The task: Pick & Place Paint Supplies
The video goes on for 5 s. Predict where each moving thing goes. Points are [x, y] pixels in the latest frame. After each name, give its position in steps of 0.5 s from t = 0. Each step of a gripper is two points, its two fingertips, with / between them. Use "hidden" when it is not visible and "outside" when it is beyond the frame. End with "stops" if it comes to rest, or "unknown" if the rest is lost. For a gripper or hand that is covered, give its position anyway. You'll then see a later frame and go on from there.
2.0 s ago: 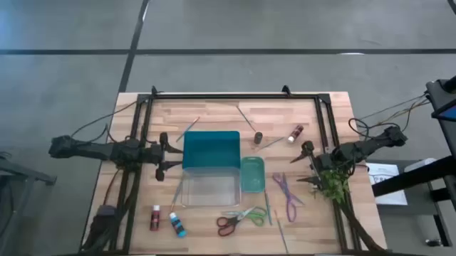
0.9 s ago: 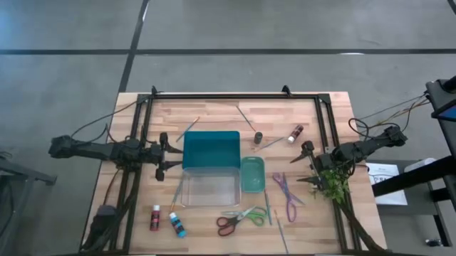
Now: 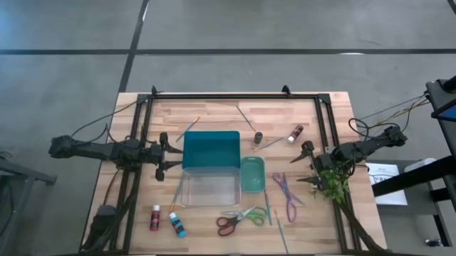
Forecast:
robot's left gripper: [184, 153]/[184, 162] [184, 153]/[184, 162] [184, 153]/[184, 162] [184, 152]/[184, 161] [184, 151]/[184, 159] [183, 144]/[184, 153] [167, 127]/[169, 138] [160, 115]/[165, 124] [176, 128]/[179, 139] [189, 133]/[190, 144] [192, 134]/[193, 145]
robot's right gripper: [296, 180]/[290, 163] [296, 180]/[290, 163] [296, 180]/[290, 163] [310, 181]/[299, 165] [321, 168]/[310, 151] [312, 169]/[304, 150] [291, 151]/[292, 133] [269, 148]/[273, 130] [261, 141]/[264, 125] [259, 146]/[262, 131] [256, 144]/[259, 129]

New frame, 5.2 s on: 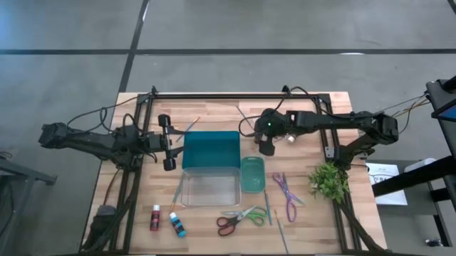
black paint bottle with white cap: [258, 138] [258, 138] [258, 138] [256, 135] [252, 132] [244, 134] [245, 137] stops
robot's left gripper: [192, 134]/[193, 145] [192, 135]/[194, 146] [192, 135]/[194, 146] [192, 135]/[194, 146] [193, 134]/[195, 145] [212, 138]/[214, 148] [233, 137]/[236, 148] stops
robot's right gripper: [255, 142]/[258, 127] [255, 144]/[257, 131] [256, 142]/[258, 130] [255, 137]/[256, 132] [250, 131]/[251, 125] [251, 133]/[251, 127] [253, 136]/[252, 130] [253, 138]/[252, 132] [254, 140]/[253, 134] stops

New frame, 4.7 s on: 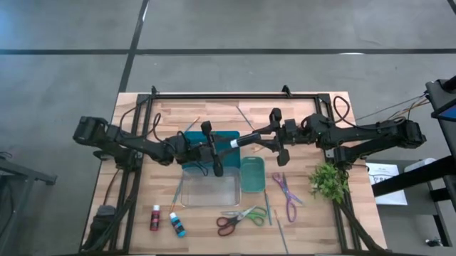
black paint bottle with white cap: [246, 140] [246, 140] [245, 138] [247, 144] [247, 149] [250, 160] [259, 161] [269, 155] [275, 152] stops
robot's left gripper: [236, 139]/[238, 147] [236, 139]/[237, 146] [235, 138]/[237, 145] [237, 139]/[237, 146] [240, 144]/[238, 151] [243, 157]/[242, 163] [252, 154]/[250, 160] [261, 149]/[260, 156] [268, 145]/[267, 152] [275, 142]/[273, 149] [272, 143]/[270, 151]
robot's right gripper: [254, 140]/[253, 133] [254, 147]/[252, 133] [267, 147]/[265, 125] [275, 156]/[271, 134] [293, 154]/[288, 131] [297, 152]/[293, 130] [291, 153]/[289, 131] [282, 153]/[281, 132] stops

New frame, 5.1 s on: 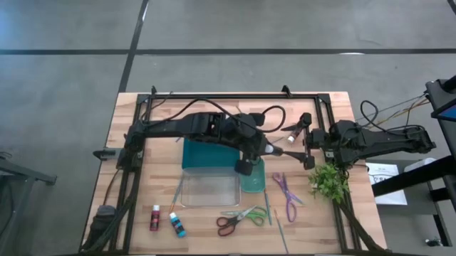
black paint bottle with white cap: [273, 150] [274, 151] [275, 150] [275, 149] [260, 157] [256, 170] [255, 168] [255, 166] stops
robot's left gripper: [270, 144]/[268, 151] [272, 146]/[271, 153] [277, 145]/[275, 153] [278, 145]/[276, 153] [263, 153]/[262, 160] [260, 165]/[259, 171] [259, 160]/[259, 166] [257, 160]/[257, 166] [258, 160]/[258, 166] [255, 160]/[255, 166] [254, 160]/[254, 166]

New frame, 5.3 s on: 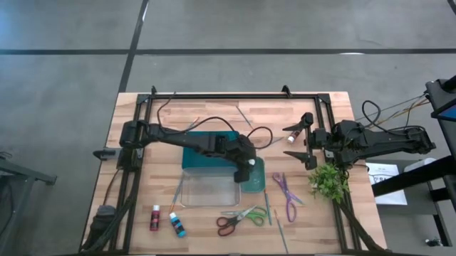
robot's left gripper: [252, 160]/[252, 166] [251, 160]/[252, 165] [248, 160]/[249, 165] [248, 160]/[248, 166] [248, 156]/[249, 168] [252, 152]/[253, 166] [236, 148]/[233, 163] [225, 149]/[221, 164] [224, 156]/[218, 171] [222, 159]/[216, 174] [222, 160]/[216, 174]
robot's right gripper: [283, 151]/[282, 130] [283, 151]/[282, 130] [283, 151]/[282, 130] [283, 151]/[282, 130] [283, 151]/[282, 130] [283, 151]/[282, 130] [283, 149]/[284, 130] [290, 145]/[291, 126] [293, 153]/[286, 138] stops

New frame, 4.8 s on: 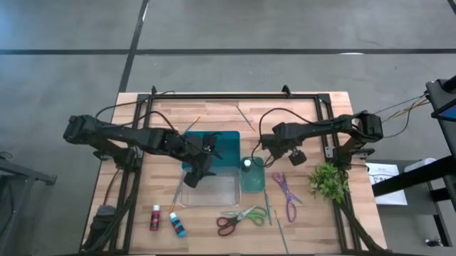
brown paint bottle with white cap: hidden hidden hidden hidden hidden hidden hidden hidden [275, 124] [267, 141] [260, 156]
robot's left gripper: [222, 160]/[216, 174] [222, 159]/[216, 174] [223, 159]/[216, 174] [222, 160]/[216, 175] [222, 160]/[216, 175] [222, 161]/[215, 175] [222, 162]/[215, 177] [222, 164]/[215, 178] [222, 164]/[214, 178] [230, 161]/[223, 177] [231, 162]/[225, 177]
robot's right gripper: [292, 152]/[284, 139] [292, 150]/[283, 137] [293, 146]/[284, 133] [294, 146]/[285, 133] [293, 145]/[285, 134] [294, 145]/[288, 138] [293, 143]/[288, 136] [289, 140]/[287, 136] [272, 128]/[272, 122] [263, 144]/[262, 138] [261, 162]/[261, 156]

